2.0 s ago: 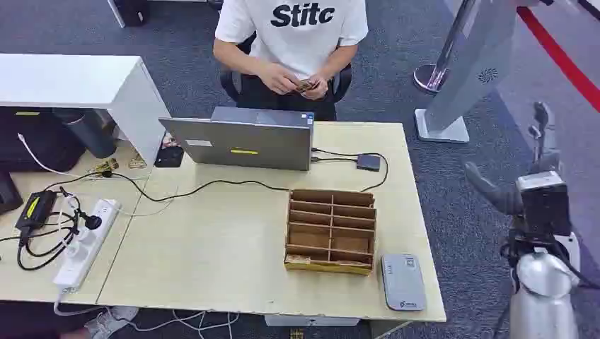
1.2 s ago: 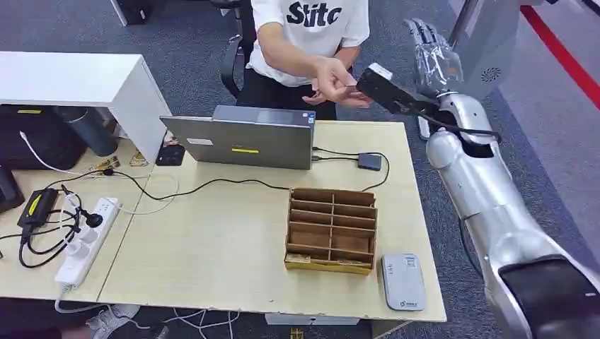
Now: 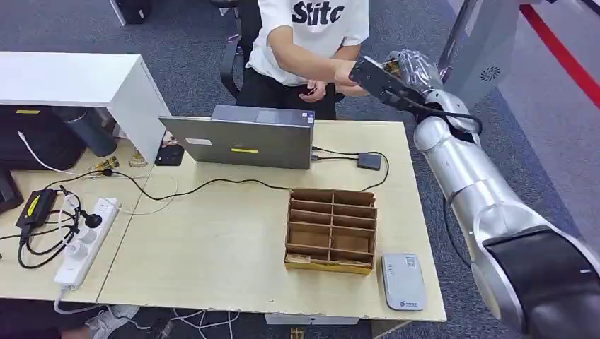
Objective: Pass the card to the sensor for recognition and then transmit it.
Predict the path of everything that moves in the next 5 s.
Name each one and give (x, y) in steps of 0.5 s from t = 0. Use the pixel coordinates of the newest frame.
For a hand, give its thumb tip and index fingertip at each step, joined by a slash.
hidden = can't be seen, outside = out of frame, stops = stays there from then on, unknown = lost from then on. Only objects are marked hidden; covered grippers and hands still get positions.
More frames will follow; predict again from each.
gold patterned card: (390, 70) (392, 66) (443, 113) (464, 156) (465, 195) (463, 223) (458, 234) (450, 243) (430, 248) (424, 237) (440, 217)
robot hand: (391, 75)/(392, 56) (393, 73)/(397, 53) (441, 118)/(453, 104) (461, 159)/(476, 147) (462, 198)/(476, 186) (462, 226)/(474, 214) (458, 237)/(468, 223) (450, 247)/(459, 231) (432, 253)/(436, 236) (427, 243)/(426, 227) (441, 223)/(443, 207)
human hand on the left: (375, 73)/(379, 82) (307, 82)/(307, 92) (288, 75)/(286, 84) (282, 76)/(279, 84) (284, 82)/(281, 89) (285, 85)/(282, 93) (285, 85)/(282, 93) (285, 85)/(282, 93) (285, 85)/(282, 93) (298, 88)/(299, 93) (321, 93)/(331, 93)
human hand on the right: (310, 86)/(300, 96) (310, 85)/(306, 95) (287, 73)/(286, 85) (279, 71)/(281, 83) (282, 77)/(285, 87) (284, 80)/(287, 90) (284, 80)/(287, 90) (284, 80)/(287, 90) (284, 80)/(287, 90) (288, 85)/(290, 95) (294, 94)/(297, 103)

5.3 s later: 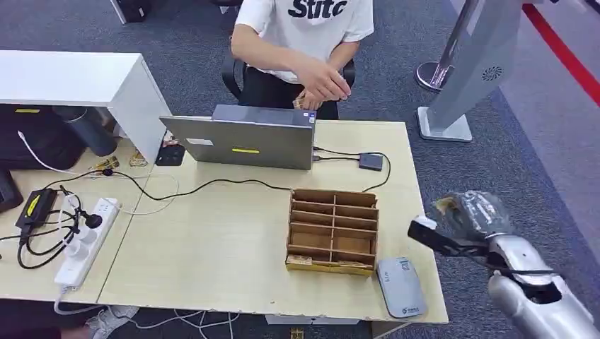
gold patterned card: (449, 204) (406, 74) (368, 31) (341, 44) hidden hidden hidden hidden hidden hidden hidden
robot hand: (450, 212)/(454, 196) (406, 84)/(410, 63) (368, 44)/(370, 19) (335, 61)/(335, 30) (311, 69)/(316, 17) (292, 75)/(300, 5) (344, 131)/(367, 58) (385, 190)/(421, 116) (382, 229)/(414, 153) (366, 260)/(377, 185) (364, 278)/(358, 209)
human hand on the left: (336, 96)/(350, 94) (357, 32)/(378, 66) (356, 26)/(368, 49) (339, 53)/(337, 47) (320, 63)/(318, 65) (305, 72)/(303, 80) (295, 71)/(288, 85) (288, 73)/(280, 90) (289, 78)/(284, 94) stops
human hand on the right: (298, 99)/(301, 109) (297, 99)/(302, 109) (298, 98)/(301, 108) (299, 96)/(301, 105) (305, 86)/(303, 97) (309, 79)/(303, 90) (293, 78)/(290, 89) (284, 79)/(283, 90) (286, 82)/(286, 94) stops

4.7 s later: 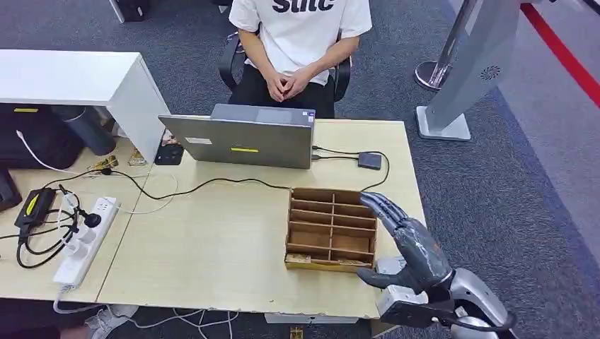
brown wooden organizer: (332, 231) (332, 231) (332, 231) (332, 231) (332, 231) (332, 231) (332, 231) (332, 231) (332, 231) (334, 235) (339, 244)
robot hand: (359, 273)/(362, 198) (366, 281)/(355, 215) (365, 284)/(349, 222) (362, 288)/(347, 227) (361, 292)/(345, 232) (355, 294)/(347, 233) (354, 295)/(347, 233) (353, 291)/(351, 230) (352, 291)/(350, 230) (354, 283)/(353, 238) (359, 267)/(358, 252)

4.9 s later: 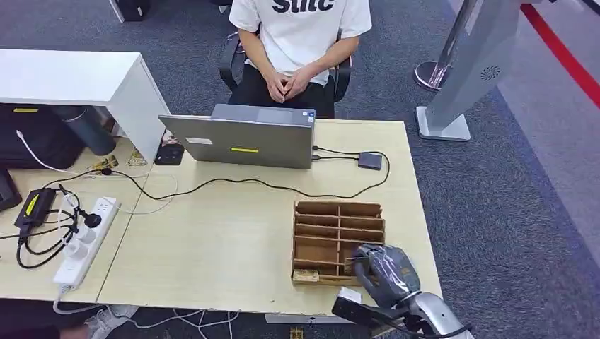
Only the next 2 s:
gold patterned card: (357, 267) (359, 265) (373, 231) (393, 126) (400, 79)
robot hand: (358, 268)/(357, 253) (360, 265)/(361, 250) (378, 228)/(377, 214) (401, 124)/(401, 110) (404, 69)/(408, 53)
human hand on the left: (286, 81)/(282, 98) (286, 81)/(282, 98) (291, 62)/(296, 62) (338, 88)/(348, 87) (382, 78)/(390, 80)
human hand on the right: (286, 85)/(285, 97) (286, 85)/(285, 97) (294, 89)/(290, 102) (296, 91)/(293, 106) (296, 90)/(293, 106)

